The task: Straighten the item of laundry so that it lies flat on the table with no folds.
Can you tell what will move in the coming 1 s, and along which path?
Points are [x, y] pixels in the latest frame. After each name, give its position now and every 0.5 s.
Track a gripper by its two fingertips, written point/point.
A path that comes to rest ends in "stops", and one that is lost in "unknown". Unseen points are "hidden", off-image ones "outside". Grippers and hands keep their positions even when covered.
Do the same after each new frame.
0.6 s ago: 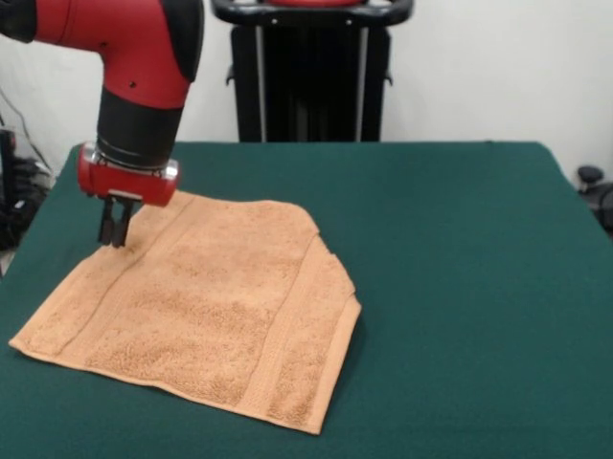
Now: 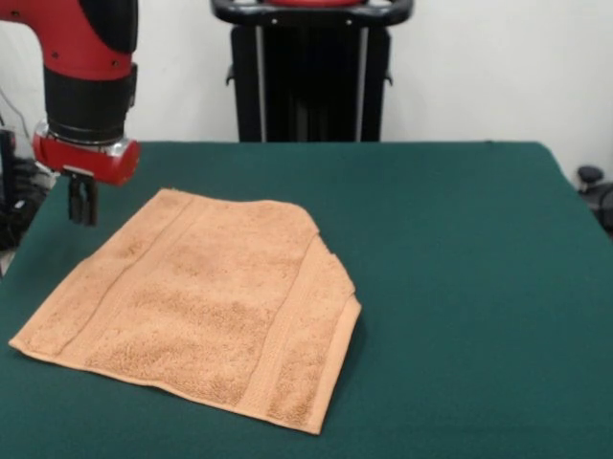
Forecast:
gripper: [86, 225]/[86, 225] [117, 225]/[117, 225] [165, 225]/[165, 225]

